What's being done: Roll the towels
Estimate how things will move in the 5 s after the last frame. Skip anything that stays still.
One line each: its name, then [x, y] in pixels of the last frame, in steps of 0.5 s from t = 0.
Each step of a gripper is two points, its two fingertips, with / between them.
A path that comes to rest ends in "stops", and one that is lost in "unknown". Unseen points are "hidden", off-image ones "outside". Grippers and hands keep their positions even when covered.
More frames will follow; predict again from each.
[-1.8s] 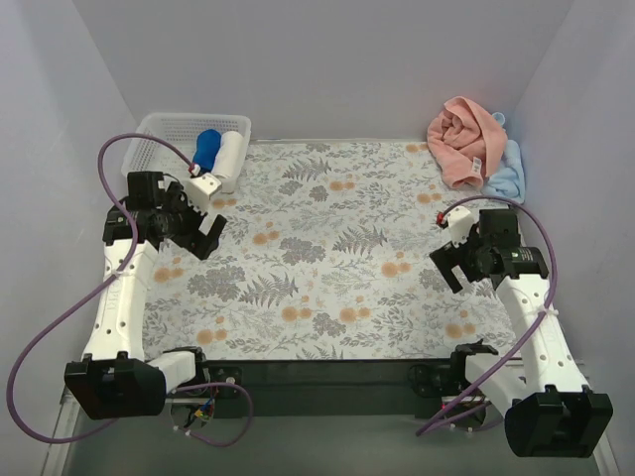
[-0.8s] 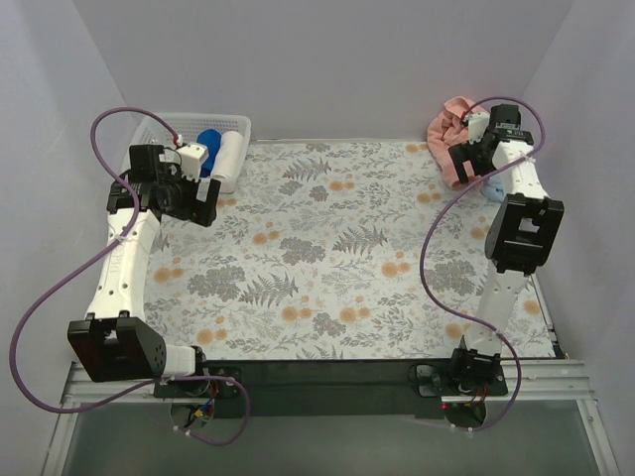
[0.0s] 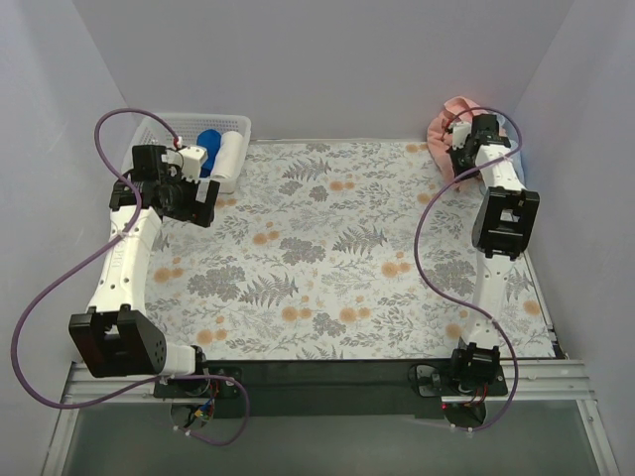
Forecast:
pink towel: [465, 143] [430, 172] [395, 203] [375, 224] [375, 224] [375, 221] [366, 233] [349, 270] [347, 283] stops
robot's left gripper: [177, 206]/[214, 217] [182, 189]/[218, 201] [199, 180]/[231, 194] [271, 199]/[288, 226] [344, 264]/[342, 299] [338, 271]/[338, 293] [306, 255]/[307, 259] [271, 290]/[270, 294] [263, 253]/[265, 280] [251, 249]/[260, 274] [236, 254]/[248, 277]
robot's right gripper: [455, 180]/[457, 179] [387, 185]/[388, 184] [324, 260]/[327, 252] [417, 202]/[430, 196] [433, 195]/[447, 192] [430, 202]/[436, 202] [429, 201]/[430, 201] [423, 297]/[424, 296] [440, 257]/[459, 239] [438, 222]/[455, 214] [418, 227]/[433, 219]

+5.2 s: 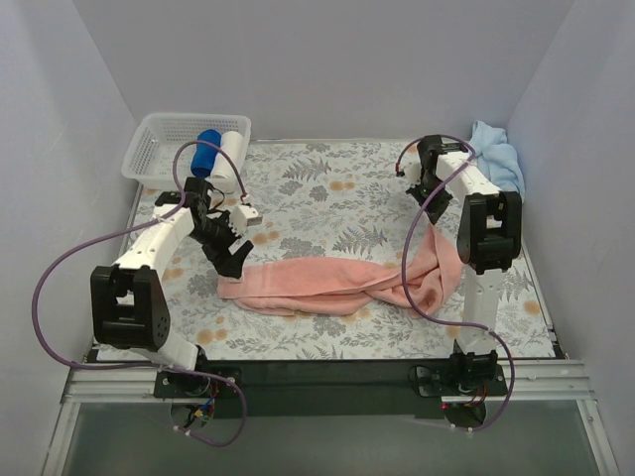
pink towel: [350, 282] [351, 281] [352, 281] [353, 280] [354, 279] [356, 278] [358, 277] [364, 243] [373, 186] [363, 240] [348, 285]
robot's left gripper: [228, 255]/[241, 275] [224, 251]/[237, 271] [225, 251]/[238, 271] [223, 251]/[236, 270] [222, 279]/[221, 306] [229, 282]/[223, 309] [226, 286]/[225, 290] [215, 214]/[216, 217] [202, 167]/[204, 170] [174, 182]/[178, 186] [188, 221]/[190, 224]
robot's right gripper: [433, 223]/[434, 222] [443, 216]/[445, 215] [432, 234]/[442, 228] [435, 230]/[440, 227] [441, 217]/[442, 217] [456, 216]/[457, 215] [461, 217]/[462, 216] [493, 185]/[495, 185] [531, 147]/[533, 147] [550, 180]/[552, 179] [514, 204]/[516, 203]

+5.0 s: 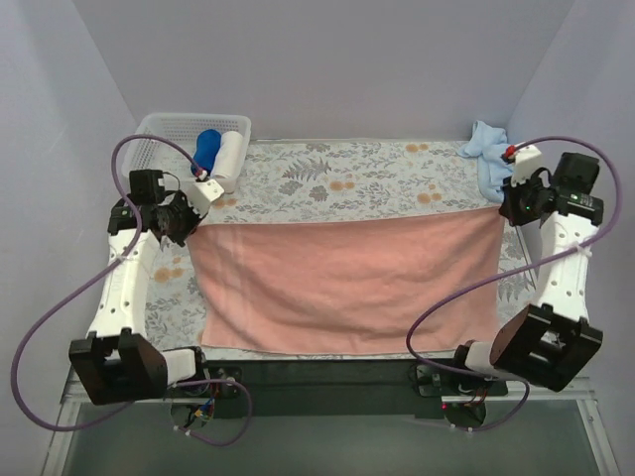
pink towel: [348, 285] [347, 276] [346, 267] [346, 267] [344, 253] stops
robot's left gripper: [192, 227]/[195, 230] [204, 212]/[211, 218] [206, 216]/[214, 225] [219, 251]/[224, 255] [217, 225]/[222, 228] [207, 228]/[215, 240] [214, 285]/[219, 293] [205, 289]/[208, 294] [199, 290]/[201, 295] [198, 270]/[203, 277] [210, 276]/[214, 283]
robot's right gripper: [501, 210]/[502, 209] [475, 191]/[481, 190] [485, 207]/[496, 203] [471, 272]/[478, 269] [461, 261]/[468, 260] [471, 247]/[487, 240] [470, 291]/[478, 288] [478, 298]/[483, 296] [480, 299]/[485, 296] [472, 279]/[480, 275] [487, 295]/[492, 293]

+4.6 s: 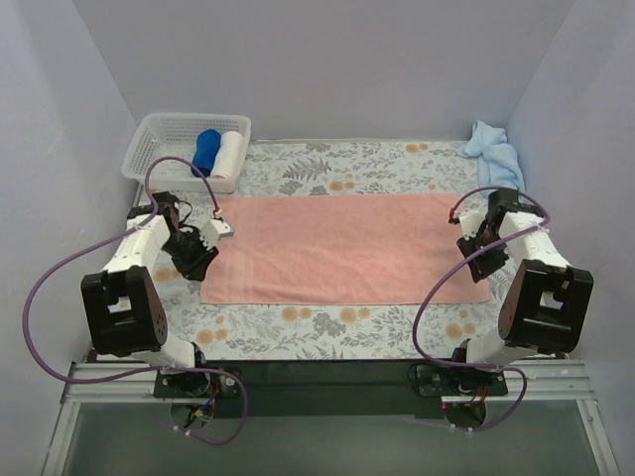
robot's left gripper: [200, 272]/[204, 279] [210, 279]/[214, 286] [206, 295]/[210, 301] [198, 297]/[201, 302] [197, 304]/[199, 310] [196, 255]/[202, 263] [212, 241]/[218, 246] [216, 207]/[230, 216] [205, 202]/[220, 210] [204, 208]/[223, 214] [206, 217]/[222, 217]
robot's right gripper: [475, 281]/[482, 278] [486, 295]/[491, 293] [486, 297]/[491, 295] [490, 300]/[494, 298] [489, 304]/[495, 299] [483, 265]/[493, 260] [469, 239]/[476, 237] [470, 204]/[477, 203] [462, 202]/[469, 201] [454, 201]/[460, 200] [457, 201]/[458, 201]

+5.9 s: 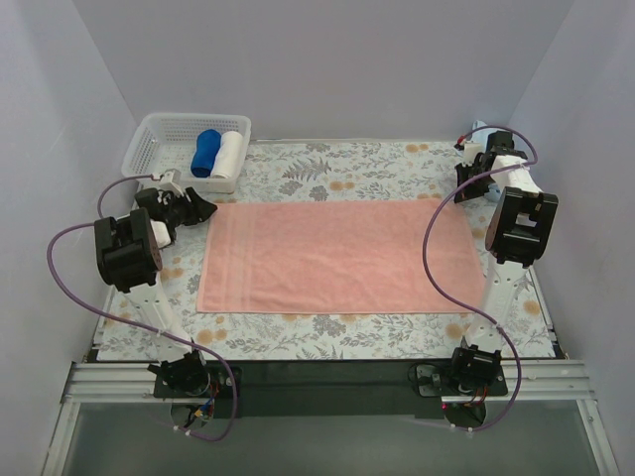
pink towel: [340, 258] [340, 258] [340, 257] [339, 255] [339, 254] [340, 256] [340, 265] [340, 275] [340, 276] [342, 280] [342, 284]
robot's left gripper: [207, 207]/[217, 206] [209, 204]/[217, 202] [215, 203]/[220, 202] [217, 205]/[219, 204] [208, 187]/[210, 186] [200, 195]/[202, 196] [197, 218]/[199, 220] [203, 270]/[205, 272] [193, 256]/[194, 258] [198, 286]/[199, 288] [198, 294]/[199, 296]
robot's right gripper: [457, 201]/[458, 201] [457, 201]/[458, 201] [458, 201]/[459, 201] [459, 202]/[460, 202] [464, 194]/[465, 194] [472, 193]/[473, 193] [480, 216]/[481, 216] [476, 267]/[477, 267] [483, 257]/[484, 257] [487, 283]/[488, 282] [484, 292]/[485, 291]

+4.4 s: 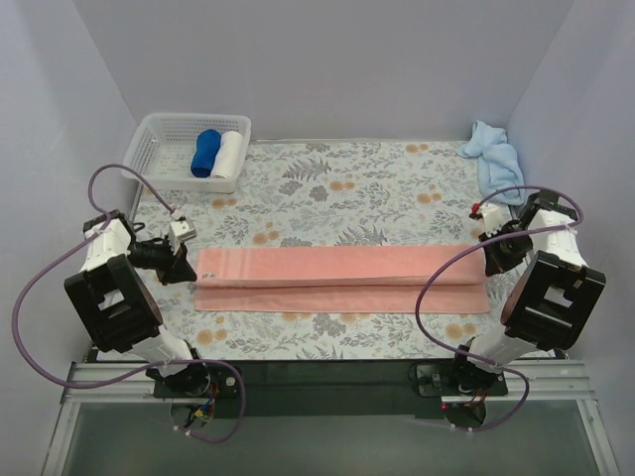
pink towel: [341, 280] [342, 284] [342, 284] [342, 285] [341, 286] [339, 287] [339, 287] [338, 283] [329, 265] [324, 255] [324, 255]
robot's left gripper: [196, 276]/[197, 278] [198, 294]/[199, 296] [192, 272]/[193, 274] [192, 289]/[193, 291] [193, 300]/[195, 304] [179, 261]/[185, 273] [205, 264]/[211, 274] [210, 267]/[211, 269] [195, 244]/[197, 245] [174, 206]/[195, 220] [174, 187]/[203, 212]
robot's right gripper: [488, 274]/[489, 273] [484, 293]/[485, 292] [489, 272]/[490, 271] [491, 288]/[492, 287] [483, 300]/[489, 296] [497, 259]/[509, 251] [461, 271]/[468, 266] [459, 270]/[465, 268] [444, 248]/[449, 246] [446, 223]/[462, 218] [454, 248]/[471, 246]

